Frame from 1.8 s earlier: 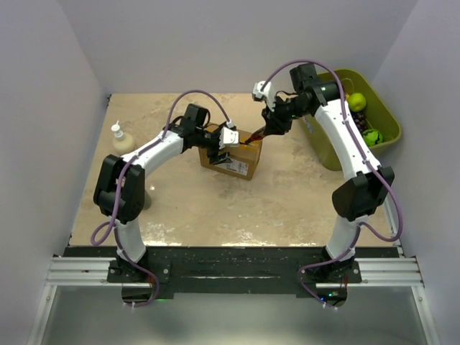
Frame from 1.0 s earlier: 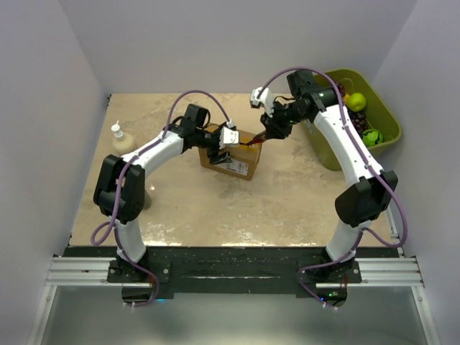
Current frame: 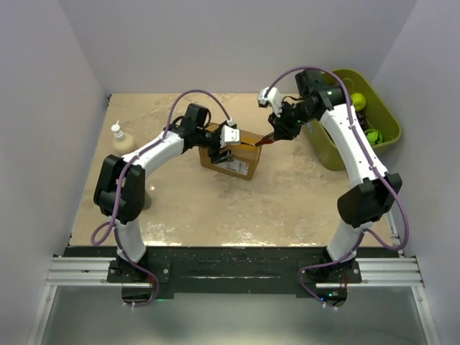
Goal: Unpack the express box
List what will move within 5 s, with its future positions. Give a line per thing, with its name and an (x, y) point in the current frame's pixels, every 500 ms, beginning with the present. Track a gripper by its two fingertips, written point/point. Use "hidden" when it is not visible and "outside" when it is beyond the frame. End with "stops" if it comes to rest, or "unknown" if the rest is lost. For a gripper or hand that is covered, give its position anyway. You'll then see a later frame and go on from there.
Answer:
red utility knife: (272, 137) (298, 111) (296, 130) (289, 146) (274, 135) (277, 130) (278, 137) (281, 140) stops
robot's left gripper: (232, 142)/(232, 160) (233, 141)/(234, 160) (237, 110)/(241, 134) (229, 126)/(234, 146) (214, 130)/(226, 145) (226, 111)/(235, 130) (230, 131)/(236, 151) stops
robot's right gripper: (277, 137)/(278, 133) (304, 112)/(307, 109) (298, 131)/(302, 131) (288, 145)/(292, 145) (268, 128)/(271, 128) (291, 130)/(294, 131) (280, 132)/(281, 134) (285, 140)/(286, 142) (285, 139)/(285, 141) stops

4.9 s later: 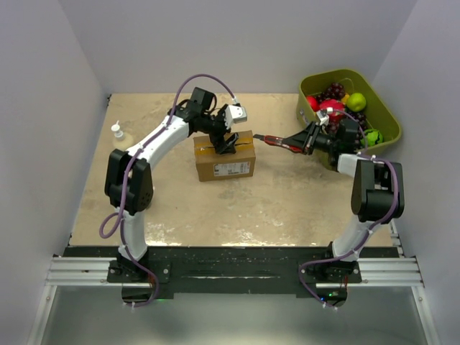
cardboard box with yellow tape: (224, 155) (224, 155) (224, 155) (224, 155) (213, 154) (199, 153) (193, 152) stops
red utility knife: (280, 142) (280, 142) (280, 157) (282, 165) (278, 157) (271, 141) (264, 134) (259, 142) (259, 142) (257, 136) (252, 116)
robot's left gripper: (230, 132)/(235, 151) (230, 132)/(235, 151) (229, 128)/(236, 147) (229, 127)/(235, 145) (229, 128)/(233, 147) (209, 120)/(208, 142) (232, 114)/(236, 134) (246, 126)/(247, 142) (247, 137)/(246, 145) (248, 143)/(247, 146) (237, 121)/(237, 123)
robot's right gripper: (282, 141)/(283, 143) (283, 142)/(283, 144) (282, 157)/(282, 159) (283, 164)/(284, 166) (289, 161)/(290, 161) (267, 145)/(269, 144) (265, 135)/(267, 134) (259, 141)/(261, 138) (254, 145)/(256, 141) (256, 138)/(265, 126) (258, 119)/(266, 110)

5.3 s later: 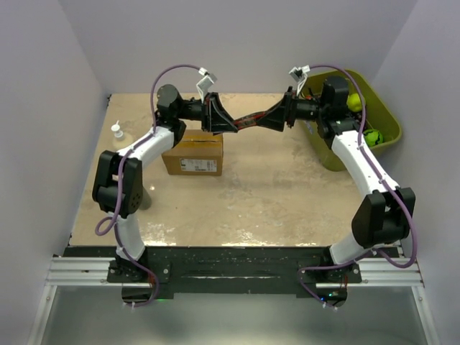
red utility knife: (252, 120) (252, 122) (252, 121) (253, 119) (258, 124) (258, 125) (256, 123) (254, 124) (252, 126) (251, 126) (249, 129)
robot's left gripper: (239, 127)/(238, 129) (242, 128)/(241, 130) (242, 127)/(241, 129) (238, 113)/(238, 123) (207, 113)/(209, 138) (206, 143)/(203, 167) (216, 129)/(224, 149) (205, 102)/(218, 116) (211, 125)/(221, 134) stops
robot's right gripper: (256, 122)/(260, 116) (246, 126)/(248, 120) (247, 124)/(248, 122) (250, 122)/(251, 121) (264, 123)/(266, 124) (261, 122)/(263, 123) (260, 124)/(262, 126) (257, 125)/(259, 127) (257, 123)/(258, 126) (256, 123)/(257, 126) (253, 127)/(254, 130)

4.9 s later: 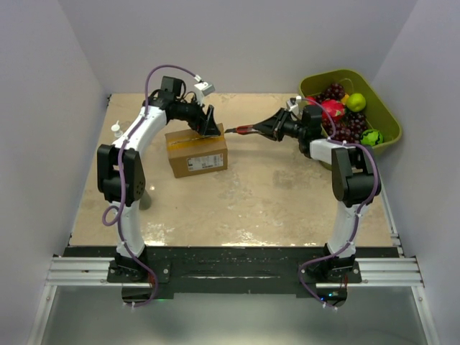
red utility knife: (249, 129) (249, 129) (250, 128) (250, 127) (249, 127) (249, 128) (248, 131) (250, 132) (251, 134) (252, 137) (254, 141)
robot's right gripper: (253, 127)/(254, 130) (253, 126)/(253, 129) (253, 126)/(254, 129) (254, 125)/(255, 127) (254, 124)/(254, 127) (252, 126)/(252, 129) (251, 129)/(251, 132) (252, 131)/(253, 133) (254, 135)/(255, 137) (254, 137)/(255, 139) (257, 139)/(258, 141)

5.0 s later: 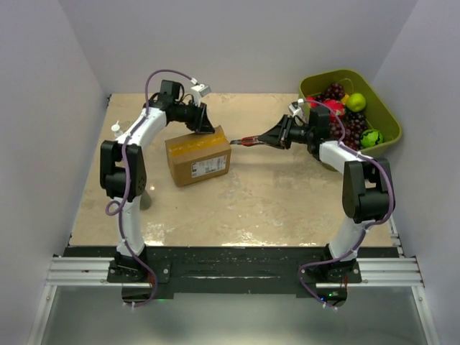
cardboard box with yellow tape: (198, 156) (199, 155) (203, 154) (204, 152) (211, 149) (214, 149) (218, 149) (220, 149) (218, 144) (214, 141) (213, 142)
red utility knife: (254, 141) (264, 124) (248, 154) (239, 140) (234, 118) (248, 123) (262, 128) (254, 148) (255, 132) (260, 116) (263, 144)
robot's left gripper: (211, 129)/(213, 131) (211, 127)/(213, 128) (214, 111)/(222, 112) (169, 118)/(173, 118) (199, 154)/(199, 154) (196, 161)/(201, 173) (208, 137)/(199, 160) (223, 145)/(215, 169) (222, 147)/(224, 172) (196, 95)/(214, 111) (191, 120)/(207, 122)
robot's right gripper: (258, 140)/(259, 142) (268, 123)/(270, 123) (251, 159)/(253, 156) (238, 138)/(240, 135) (229, 116)/(231, 113) (230, 111)/(233, 108) (264, 124)/(267, 122) (255, 158)/(258, 155) (256, 135)/(259, 132) (259, 114)/(263, 112) (265, 143)/(268, 141)

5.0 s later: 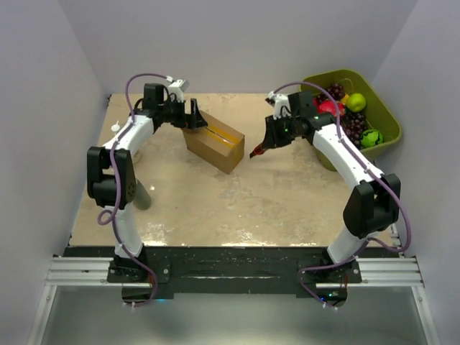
cardboard box with yellow tape: (213, 142) (216, 143) (216, 143) (216, 143) (215, 146) (213, 151) stops
red utility knife: (264, 147) (257, 132) (270, 117) (269, 120) (275, 125) (274, 129) (277, 131) (271, 132) stops
robot's left gripper: (191, 121)/(207, 124) (185, 140)/(201, 142) (191, 90)/(205, 105) (227, 108)/(237, 122) (232, 129)/(236, 138) (231, 136)/(233, 145) (230, 135)/(234, 143) (230, 135)/(234, 142) stops
robot's right gripper: (263, 146)/(267, 144) (255, 130)/(259, 129) (278, 118)/(282, 117) (267, 119)/(269, 119) (282, 118)/(284, 120) (279, 128)/(280, 130) (281, 130)/(281, 133) (273, 132)/(274, 134) stops

